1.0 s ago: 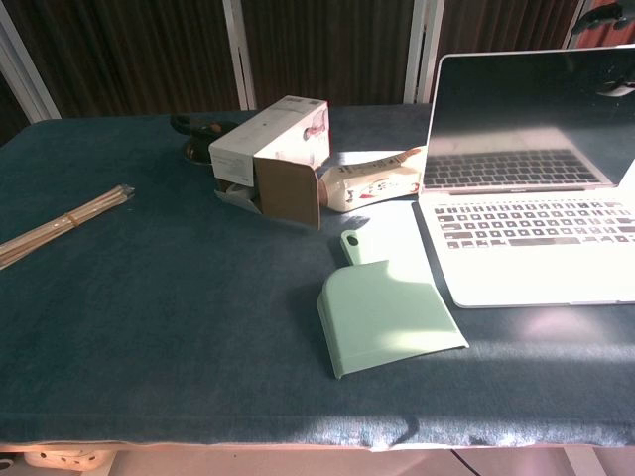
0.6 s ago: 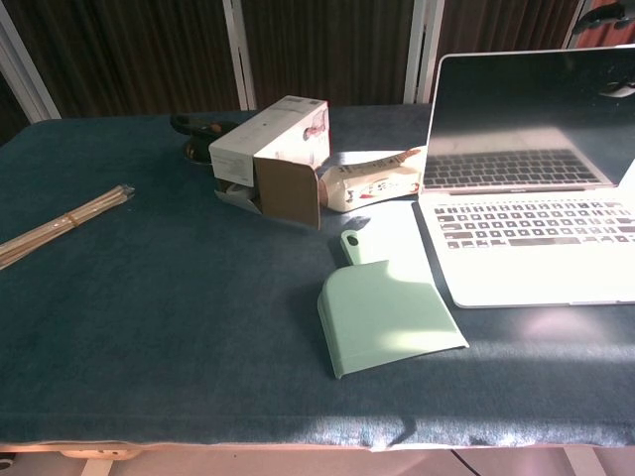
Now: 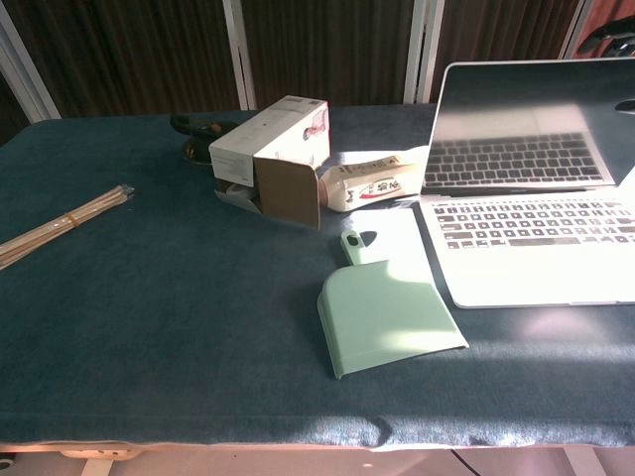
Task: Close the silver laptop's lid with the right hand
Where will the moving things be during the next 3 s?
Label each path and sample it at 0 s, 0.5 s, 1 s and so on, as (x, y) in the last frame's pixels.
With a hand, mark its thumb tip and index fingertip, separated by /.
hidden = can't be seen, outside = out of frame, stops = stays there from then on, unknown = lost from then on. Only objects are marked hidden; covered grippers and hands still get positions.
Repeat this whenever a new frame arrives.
silver laptop: (538, 185) (539, 207) (539, 234) (538, 248) stops
black five-fingered robot hand: (606, 74)/(578, 52) (610, 112)/(585, 89) (613, 163)/(590, 144) (610, 210)/(594, 199) (604, 246)/(592, 238) (601, 260)/(590, 251) outside

